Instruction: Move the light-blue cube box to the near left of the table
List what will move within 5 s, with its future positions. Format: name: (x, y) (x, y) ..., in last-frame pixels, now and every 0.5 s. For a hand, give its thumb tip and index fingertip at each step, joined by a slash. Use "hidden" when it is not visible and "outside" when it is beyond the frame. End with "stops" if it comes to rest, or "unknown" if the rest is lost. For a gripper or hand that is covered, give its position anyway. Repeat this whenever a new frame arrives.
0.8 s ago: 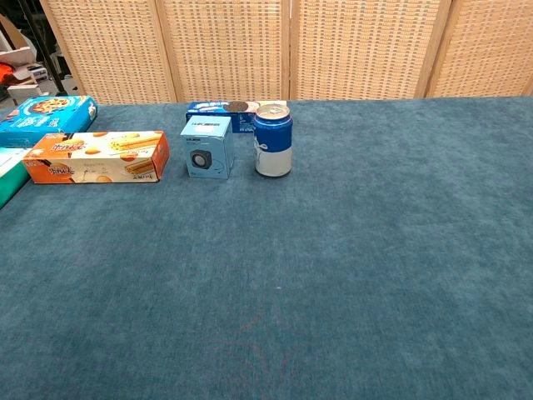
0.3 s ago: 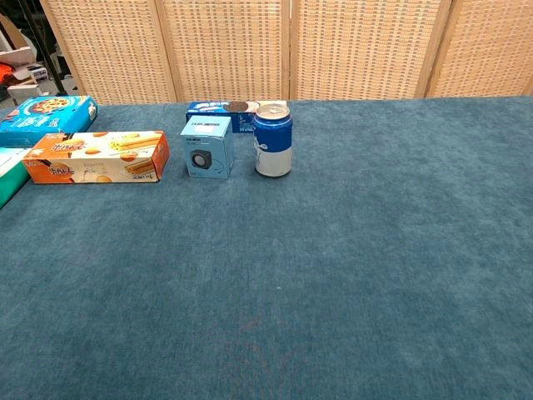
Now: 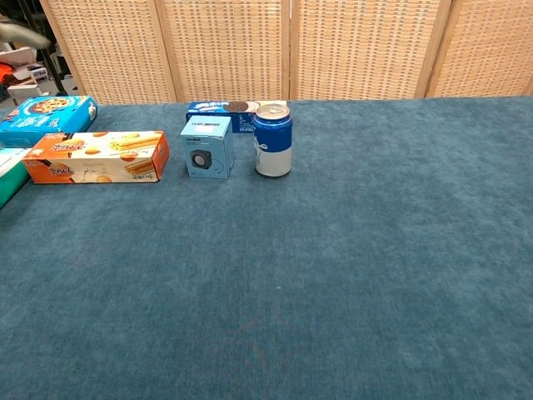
light-blue cube box: (208, 147) (208, 147) (208, 147) (210, 142) (151, 139) (68, 158) (52, 236) (52, 236) (54, 235) (48, 248) (49, 249)
five-fingered robot hand: (0, 104)/(49, 44) (129, 137)/(168, 71) (188, 147)/(215, 100) (198, 145)/(217, 109) (132, 144)/(157, 104) (43, 172)/(77, 120) (23, 261)/(73, 190) (0, 246)/(52, 168) (23, 247)/(62, 183) (27, 254)/(68, 205) (25, 242)/(83, 200)

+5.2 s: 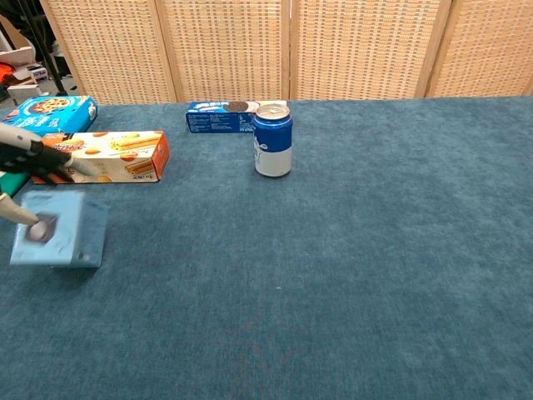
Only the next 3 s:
light-blue cube box: (60, 229) (79, 217) (79, 217) (78, 218) (59, 209) (33, 252) (48, 236)
five-fingered robot hand: (37, 221)/(96, 174) (33, 208)/(94, 144) (35, 240)/(92, 172) (47, 224)/(90, 179) (20, 209)/(76, 168) (6, 249)/(63, 212) (28, 227)/(90, 182)

